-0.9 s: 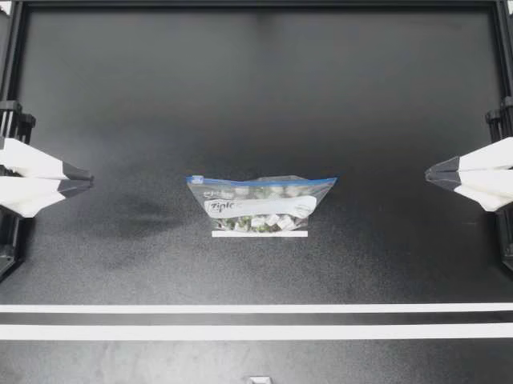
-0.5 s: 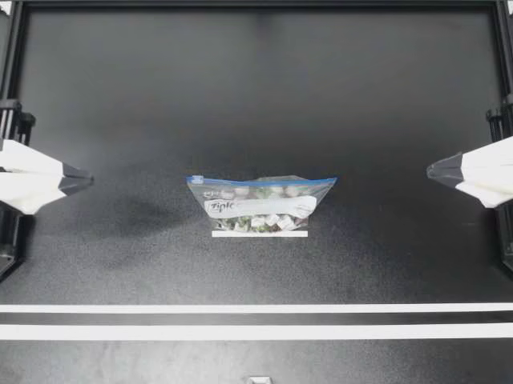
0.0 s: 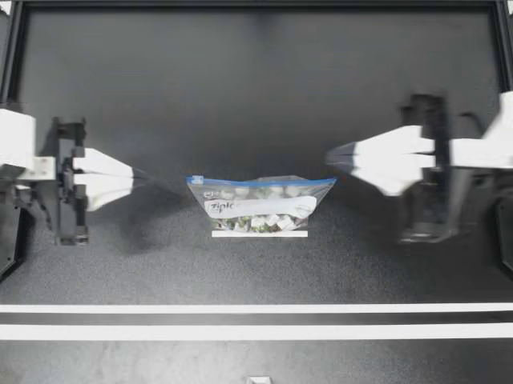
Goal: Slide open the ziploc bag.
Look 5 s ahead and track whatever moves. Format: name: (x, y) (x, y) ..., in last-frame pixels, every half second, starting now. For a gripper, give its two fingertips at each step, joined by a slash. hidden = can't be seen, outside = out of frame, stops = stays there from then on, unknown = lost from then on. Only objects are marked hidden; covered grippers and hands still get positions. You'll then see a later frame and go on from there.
left gripper: (153, 178)/(152, 182) (171, 176)/(169, 191) (185, 176)/(184, 194) (194, 179)/(196, 188) (196, 182)/(198, 187) stops
right gripper: (326, 155)/(326, 162) (249, 153)/(247, 169) (200, 155)/(197, 178) (194, 164)/(192, 188) (194, 170)/(191, 192) (195, 176)/(193, 187) (230, 177)/(229, 184) (274, 175)/(273, 182) (314, 174)/(314, 180) (327, 174)/(327, 180) (329, 174)/(329, 181)

